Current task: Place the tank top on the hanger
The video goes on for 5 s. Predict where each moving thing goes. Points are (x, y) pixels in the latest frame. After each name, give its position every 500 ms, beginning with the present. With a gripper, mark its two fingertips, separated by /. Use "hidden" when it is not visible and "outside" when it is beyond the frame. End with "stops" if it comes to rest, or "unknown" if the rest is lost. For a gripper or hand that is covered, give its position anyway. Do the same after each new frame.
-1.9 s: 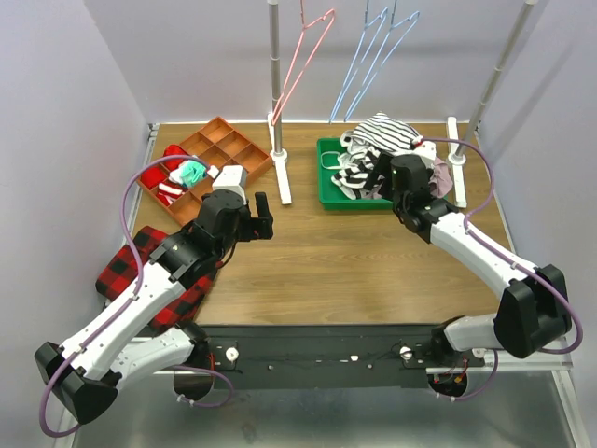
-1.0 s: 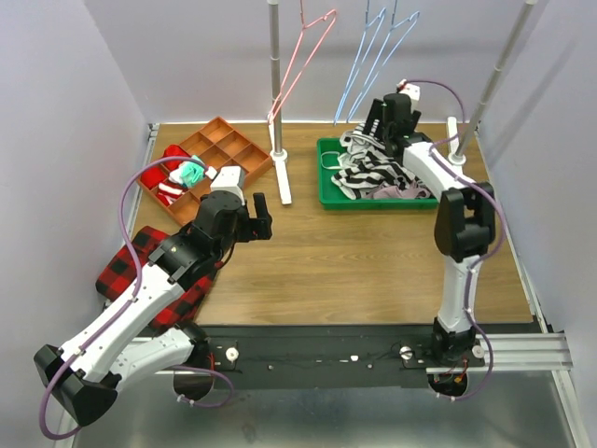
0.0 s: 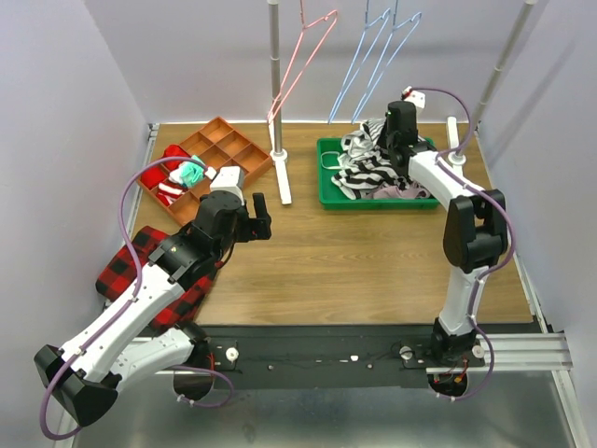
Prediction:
thin-striped tank top: (381, 142) (399, 139) (403, 129) (399, 112) (435, 110) (412, 149) (313, 194) (300, 204) stops
mauve garment: (405, 187) (414, 175) (412, 181) (409, 185) stops
wide-striped black and white garment: (368, 175) (367, 177) (368, 194) stops
robot's left gripper: (236, 218)/(268, 218) (240, 218)/(272, 218) (242, 217)/(274, 217) (249, 215)/(280, 216) (255, 213)/(285, 213) (257, 212)/(287, 211) (251, 226)/(280, 221) (256, 247)/(271, 243) (263, 240)/(276, 237) (273, 235)/(273, 235) (267, 215)/(267, 215)
robot's right gripper: (384, 135)/(386, 136) (413, 101)/(416, 102) (434, 56)/(436, 58) (411, 39)/(414, 40) outside (410, 23)/(412, 23) (326, 117)/(343, 125) (309, 238)/(328, 237) (302, 258)/(324, 256) (306, 259)/(314, 259) (328, 218)/(331, 218)

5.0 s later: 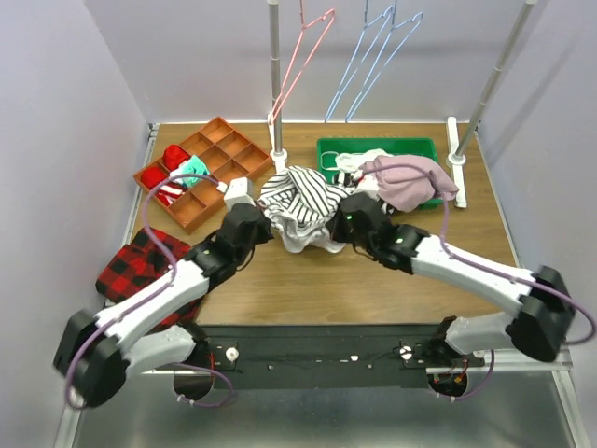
thin-striped tank top: (301, 207) (303, 213) (317, 237) (315, 255) stops
pink hanger: (302, 56) (304, 56) (303, 56) (303, 56) (304, 56) (303, 56) (304, 56) (303, 49) (292, 52) (281, 79) (281, 168)
robot's left gripper: (268, 219)/(268, 219) (247, 137)/(247, 137) (265, 164)/(265, 164) (261, 241)/(278, 241) (250, 130)/(273, 130) (276, 74)/(298, 79) (284, 79)/(291, 81) (288, 71)/(288, 71) (283, 75)/(283, 75) (263, 104)/(263, 104) (261, 205)/(261, 205)
robot's right gripper: (326, 224)/(329, 224) (354, 128)/(357, 128) (356, 161)/(359, 161) (354, 244)/(382, 247) (346, 216)/(374, 217) (346, 243)/(373, 241) (346, 248)/(373, 246) (345, 247)/(372, 243) (344, 246)/(371, 242) (344, 242)/(372, 236) (351, 254)/(366, 252)

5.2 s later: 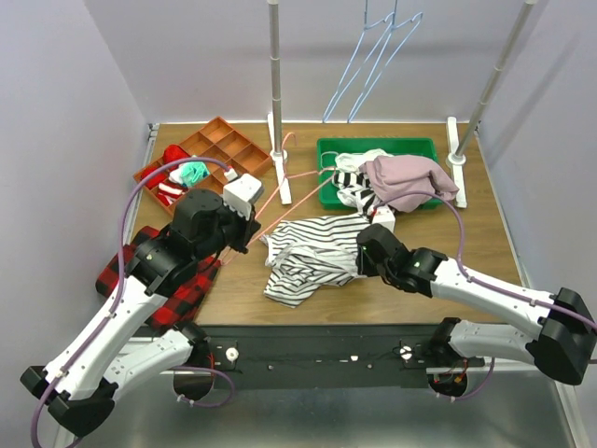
pink hanger: (283, 203) (298, 237) (300, 245) (299, 250) (305, 254) (322, 249) (319, 252) (333, 249) (336, 248) (338, 249) (344, 252)
robot's left gripper: (261, 225)/(261, 225) (267, 255)/(267, 255) (268, 263)/(268, 263) (264, 270)/(264, 270) (271, 274)/(271, 274) (295, 268)/(295, 268) (294, 273)/(294, 273) (316, 265)/(316, 265) (324, 256)/(324, 256) (323, 262)/(323, 262) (329, 263)/(329, 263)
robot's right gripper: (355, 261)/(369, 259) (357, 257)/(368, 257) (359, 260)/(372, 260) (367, 251)/(371, 252) (366, 237)/(370, 237) (363, 225)/(366, 226) (367, 228)/(370, 229) (371, 227)/(374, 227) (370, 223)/(402, 229) (347, 216)/(373, 215) (345, 222)/(363, 220)

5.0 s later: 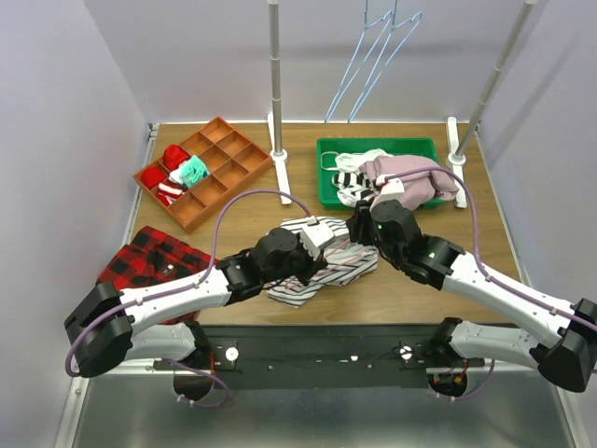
pink hanger: (343, 252) (347, 251) (343, 252) (340, 250) (339, 249) (336, 243) (335, 239) (334, 238) (334, 236) (332, 233) (328, 228)
robot's left gripper: (328, 263)/(328, 263) (330, 256)/(336, 264) (294, 233)/(313, 243) (266, 264)/(279, 266) (272, 259)/(282, 260) (280, 257)/(280, 257) (280, 248)/(280, 248) (288, 244)/(288, 244) (284, 243)/(284, 243) (275, 239)/(275, 239) (282, 234)/(282, 234)
robot's right gripper: (345, 221)/(363, 219) (362, 218)/(366, 218) (363, 217)/(367, 217) (362, 213)/(366, 214) (362, 213)/(366, 214) (363, 210)/(367, 211) (368, 208)/(372, 209) (369, 208)/(373, 209) (365, 205)/(369, 207) (363, 203)/(367, 205) (356, 197)/(359, 199)

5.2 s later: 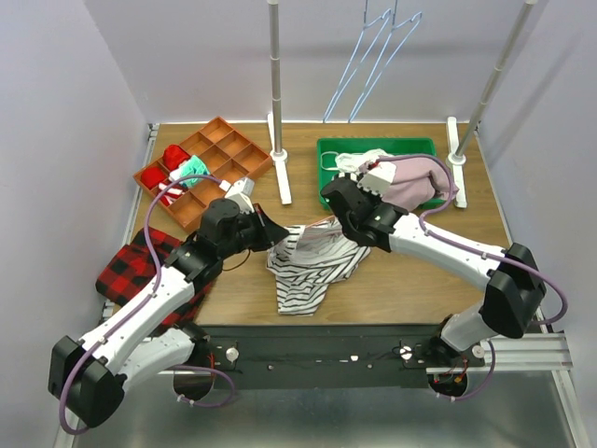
thin-striped tank top: (313, 260) (313, 259) (314, 256) (316, 252) (325, 244) (330, 238) (330, 238) (330, 238) (330, 238) (330, 236) (322, 230)
pink hanger: (326, 226) (326, 224) (327, 213) (326, 201) (328, 189) (329, 183) (328, 183) (327, 183) (327, 183) (327, 182) (313, 167)
mauve garment: (407, 181) (407, 180) (410, 176) (412, 171) (412, 164) (412, 158) stops
wide-striped black and white garment: (360, 190) hidden hidden hidden hidden hidden (387, 161) (387, 161) (387, 162) (385, 163) (374, 164)
robot's left gripper: (288, 231)/(288, 231) (282, 227)/(298, 226) (273, 203)/(297, 212) (277, 193)/(297, 205) (276, 187)/(293, 199) (279, 182)/(296, 198) (294, 197)/(309, 212) (294, 205)/(305, 214) (302, 211)/(302, 211) (297, 220)/(297, 220) (282, 227)/(282, 227)
robot's right gripper: (353, 198)/(357, 199) (353, 199)/(357, 200) (352, 181)/(356, 182) (347, 164)/(351, 165) (341, 151)/(346, 151) (339, 137)/(344, 137) (335, 142)/(340, 141) (335, 142)/(339, 142) (333, 143)/(338, 143) (311, 157)/(350, 151) (335, 165)/(375, 163)

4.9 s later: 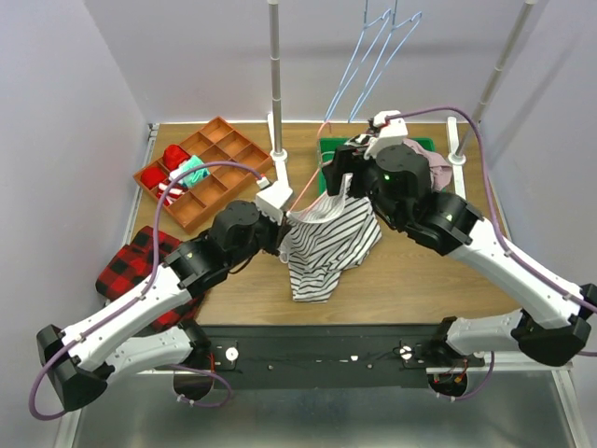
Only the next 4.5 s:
thin-striped tank top: (330, 235) (294, 210) (265, 193) (260, 186) (266, 178) (273, 147) (280, 132) (286, 128) stops
pink hanger: (326, 178) (267, 125) (248, 96) (252, 86) (269, 75) (284, 54) (293, 44) (302, 42) (303, 43) (305, 51)
robot's left gripper: (291, 226)/(291, 226) (243, 203)/(243, 203) (222, 180)/(222, 180) (227, 159)/(227, 159) (244, 137)/(244, 137) (260, 104)/(260, 104) (274, 91)/(274, 91) (280, 85)/(280, 85) (284, 86)/(284, 86) (284, 92)/(284, 92)
robot's right gripper: (321, 168)/(361, 163) (362, 155)/(402, 160) (354, 155)/(395, 160) (352, 150)/(393, 155) (355, 150)/(396, 155) (352, 154)/(393, 158) (350, 157)/(390, 160) (347, 158)/(386, 161) (343, 160)/(382, 163) (343, 161)/(381, 163)

